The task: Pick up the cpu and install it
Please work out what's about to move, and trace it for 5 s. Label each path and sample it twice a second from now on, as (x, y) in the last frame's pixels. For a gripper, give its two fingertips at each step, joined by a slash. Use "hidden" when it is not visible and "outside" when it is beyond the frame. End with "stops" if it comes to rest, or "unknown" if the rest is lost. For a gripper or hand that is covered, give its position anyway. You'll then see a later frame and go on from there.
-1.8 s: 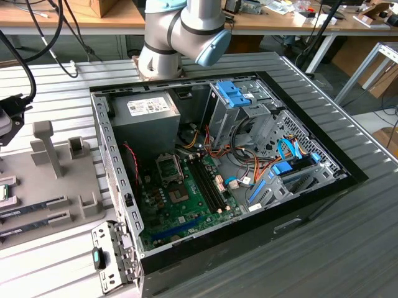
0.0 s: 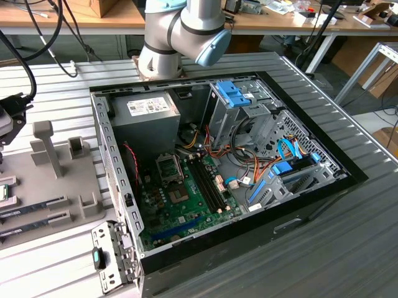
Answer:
gripper: outside (7, 158)/outside (7, 158)/outside (8, 159)/outside (8, 159)/outside (8, 160)/outside (9, 161)/outside (9, 161)/outside stops

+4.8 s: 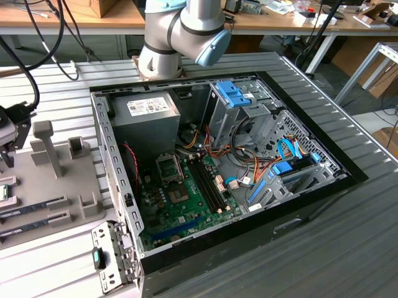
gripper: (11, 163)/outside (11, 164)/outside (12, 165)/outside (12, 166)/outside (13, 167)/outside (13, 168)/outside (14, 169)/outside (14, 169)/outside (15, 170)/outside (15, 171)/outside (7, 174)/outside

